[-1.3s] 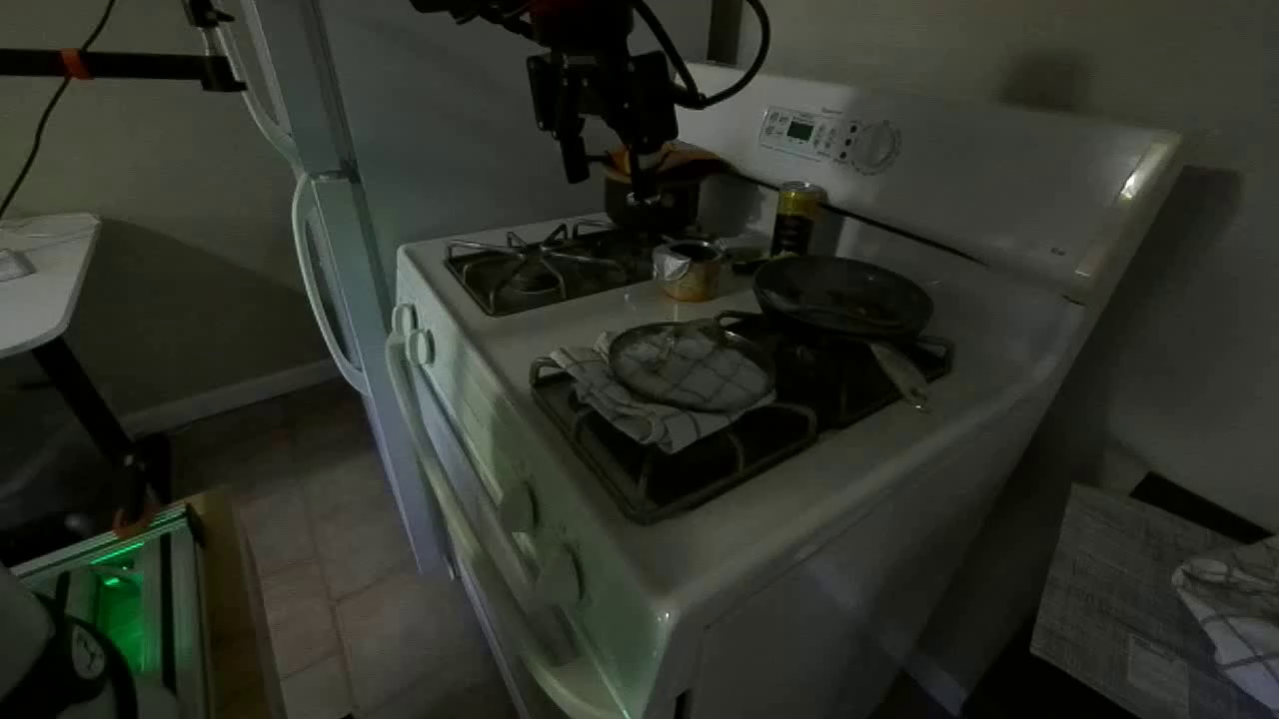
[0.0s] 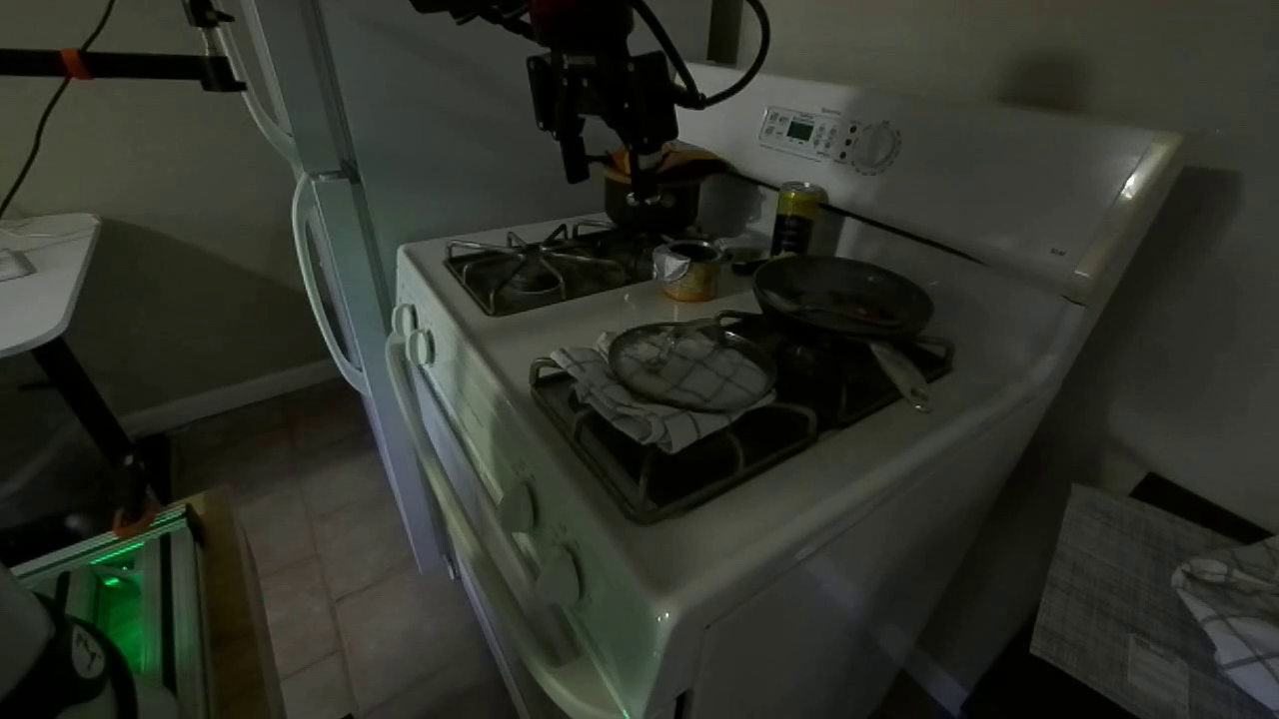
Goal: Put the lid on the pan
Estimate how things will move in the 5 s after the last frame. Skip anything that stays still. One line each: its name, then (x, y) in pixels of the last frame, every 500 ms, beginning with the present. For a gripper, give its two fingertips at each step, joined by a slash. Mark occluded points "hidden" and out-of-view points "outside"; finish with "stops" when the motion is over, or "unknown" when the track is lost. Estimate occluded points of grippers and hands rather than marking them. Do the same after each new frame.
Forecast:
glass lid with metal rim: (691, 365) (691, 365) (691, 365) (691, 365) (691, 365) (691, 365) (691, 365) (691, 364) (688, 335) (744, 301) (860, 299)
gripper: (647, 197)/(583, 184) (647, 197)/(583, 184) (659, 216)/(592, 198) (701, 268)/(631, 241) (703, 328)/(641, 291) (697, 355)/(643, 317) (687, 357)/(652, 332) (678, 351)/(666, 343) (688, 318)/(675, 311) (712, 272)/(698, 265) (856, 281)/(839, 275)

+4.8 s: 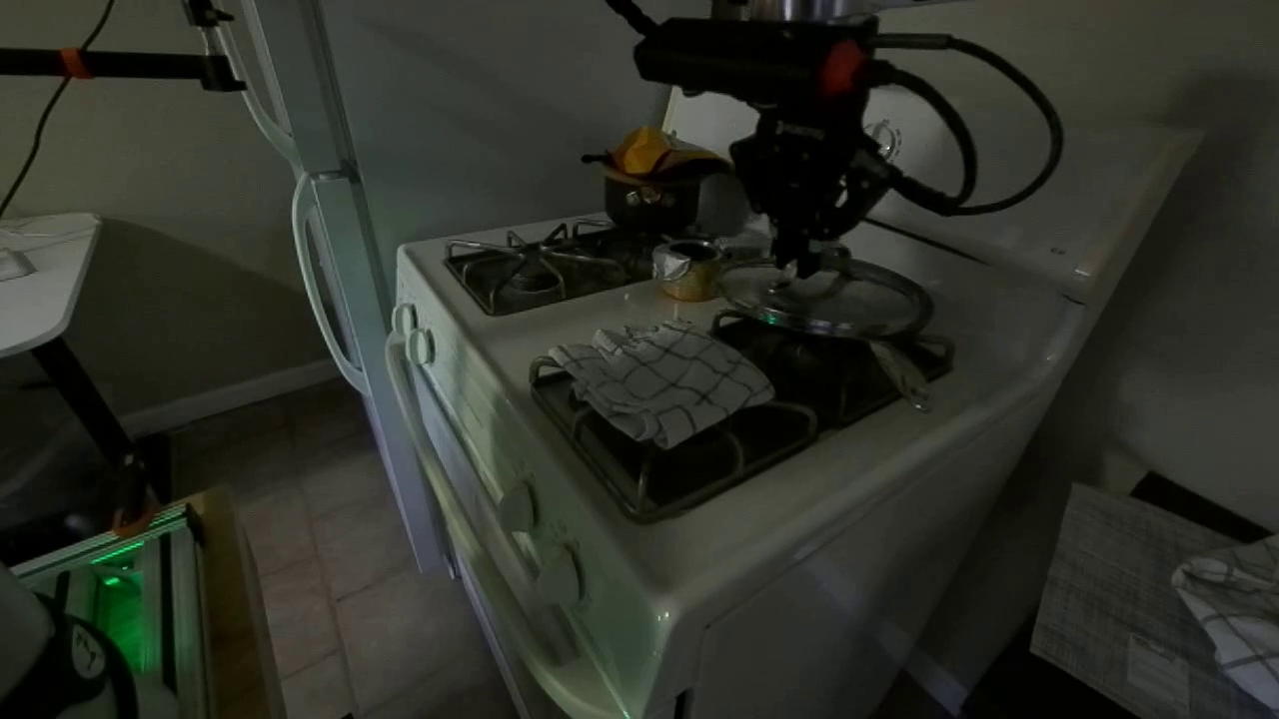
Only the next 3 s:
glass lid with metal rim: (819, 296) (873, 302) (866, 298) (850, 280) (858, 279) (854, 276) (843, 287)
gripper: (807, 277)/(790, 270) (865, 283)/(849, 277) (864, 283)/(848, 277) (836, 252)/(822, 247) (855, 263)/(841, 258) (850, 255)/(836, 251) (837, 276)/(824, 271)

